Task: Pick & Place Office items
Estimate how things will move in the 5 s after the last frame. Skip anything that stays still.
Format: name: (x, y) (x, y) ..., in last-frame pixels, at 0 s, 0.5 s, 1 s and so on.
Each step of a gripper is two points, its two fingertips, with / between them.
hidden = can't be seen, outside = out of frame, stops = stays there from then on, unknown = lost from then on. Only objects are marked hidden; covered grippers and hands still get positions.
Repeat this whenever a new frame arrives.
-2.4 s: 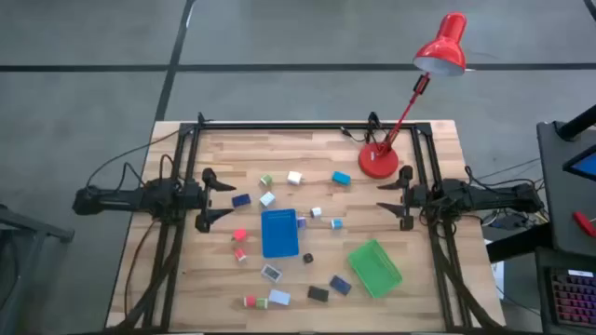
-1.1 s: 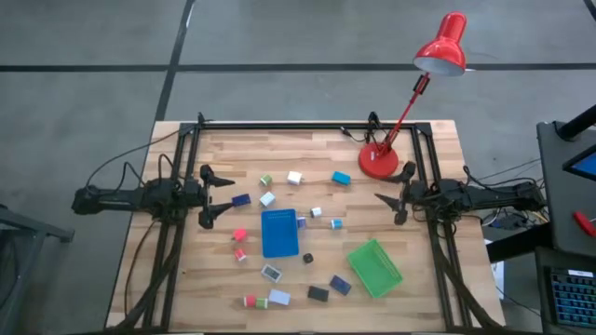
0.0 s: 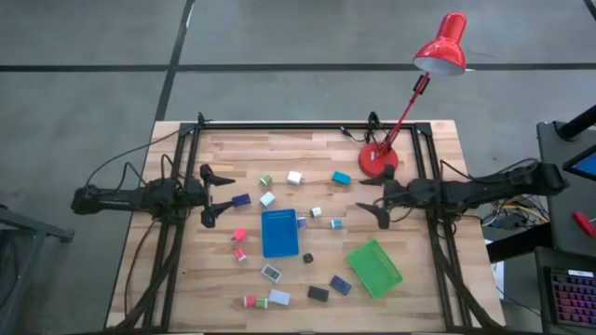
robot's right gripper: (355, 203)/(358, 183) (338, 196)/(342, 177) (341, 187)/(346, 170) (339, 189)/(342, 172) (339, 188)/(342, 172) (342, 186)/(346, 170) (342, 186)/(346, 170) (342, 185)/(346, 170) (339, 188)/(342, 174) (342, 188)/(344, 178) (343, 189)/(345, 179)

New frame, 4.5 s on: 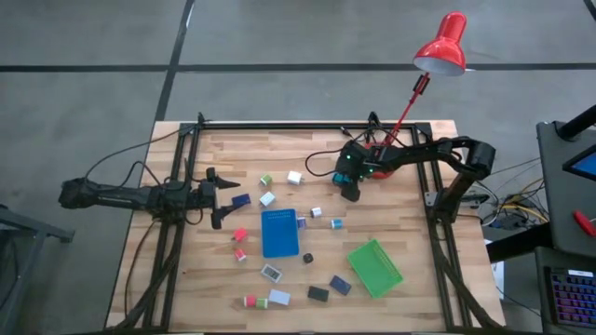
teal rectangular box: (341, 178) (341, 179) (341, 182) (340, 182) (330, 182) (326, 175) (323, 177) (311, 184) (304, 190) (303, 194) (303, 195)
robot's left gripper: (241, 185)/(244, 205) (241, 185)/(244, 204) (241, 185)/(244, 204) (241, 185)/(244, 205) (241, 185)/(244, 205) (241, 185)/(244, 205) (241, 181)/(243, 201) (245, 182)/(246, 203) (269, 186)/(270, 208) (297, 190)/(298, 211) (306, 189)/(307, 211)
robot's right gripper: (342, 188)/(344, 178) (343, 189)/(345, 179) (343, 190)/(344, 184) (343, 192)/(344, 185) (330, 187)/(331, 180) (323, 180)/(324, 173) (326, 183)/(326, 174) (308, 192)/(308, 183) (301, 198)/(300, 189) stops

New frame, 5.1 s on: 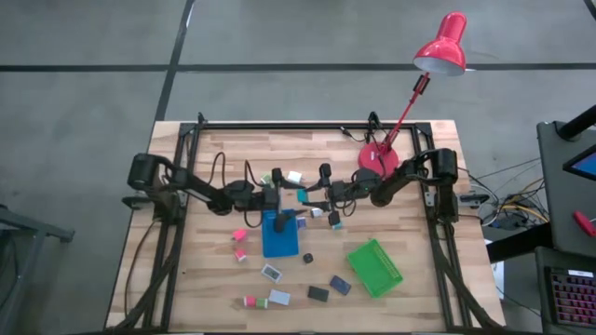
teal rectangular box: (303, 195) (303, 196) (303, 196) (302, 197) (302, 199) (295, 196) (293, 197) (293, 197) (289, 200) (283, 205) (277, 208)
robot's left gripper: (306, 188)/(308, 210) (309, 191)/(311, 201) (309, 193)/(310, 203) (310, 194)/(310, 204) (309, 194)/(310, 204) (304, 193)/(304, 203) (302, 194)/(302, 203) (302, 193)/(302, 203) (302, 194)/(302, 203) (295, 199)/(295, 208) (281, 206)/(280, 215)
robot's right gripper: (303, 203)/(301, 194) (303, 203)/(301, 194) (303, 203)/(301, 194) (302, 203)/(301, 191) (300, 210)/(297, 189) (307, 208)/(305, 186) (316, 206)/(315, 184) (342, 202)/(343, 181) (351, 200)/(353, 179) stops

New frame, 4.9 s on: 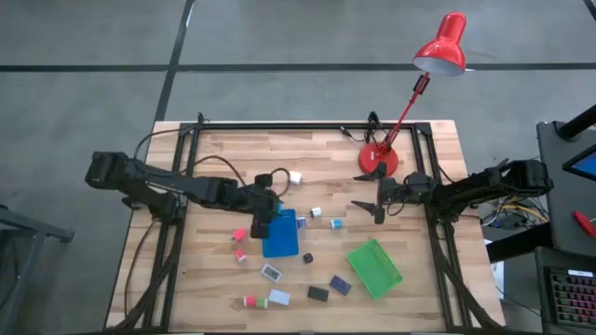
teal rectangular box: (277, 208) hidden hidden hidden hidden hidden hidden hidden hidden (283, 236) (283, 236)
robot's left gripper: (282, 205)/(282, 214) (283, 214)/(281, 223) (286, 225)/(283, 234) (288, 229)/(285, 238) (287, 232)/(284, 240) (289, 233)/(285, 242) (287, 234)/(283, 243) (290, 231)/(284, 248) (290, 230)/(284, 247) (289, 216)/(284, 235) (288, 210)/(285, 230)

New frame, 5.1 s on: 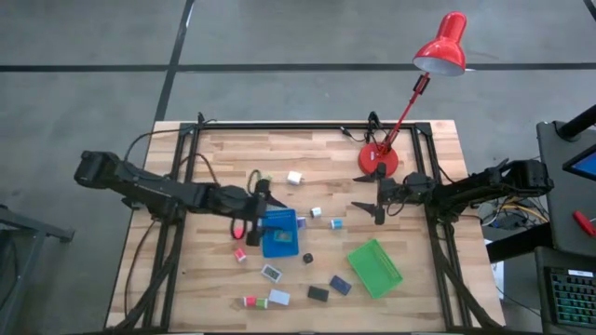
robot's left gripper: (287, 207)/(284, 228) (276, 199)/(275, 221) (271, 195)/(270, 216) (263, 190)/(264, 211) (256, 187)/(258, 207) stops
robot's right gripper: (351, 202)/(352, 181) (351, 202)/(352, 181) (345, 206)/(345, 185) (341, 219)/(338, 198) (345, 224)/(342, 203) (338, 232)/(335, 212) (336, 236)/(332, 215) (339, 238)/(335, 218) (339, 239)/(335, 220) (336, 236)/(332, 217) (336, 235)/(333, 216)

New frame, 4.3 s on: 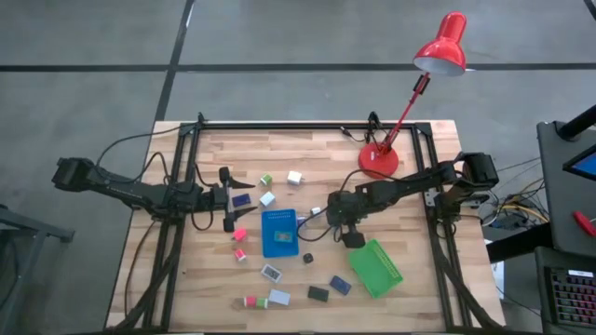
blue and white round stamp: (336, 223) hidden hidden hidden hidden hidden (325, 229) (338, 235) (355, 245) (367, 253) (370, 259)
robot's right gripper: (338, 239)/(334, 219) (336, 235)/(333, 215) (337, 233)/(335, 219) (336, 228)/(335, 222) (335, 228)/(334, 222) (332, 228)/(331, 221) (324, 234)/(322, 226) (333, 239)/(331, 232) (354, 251)/(351, 244) (367, 260)/(363, 253) (368, 269)/(365, 262)

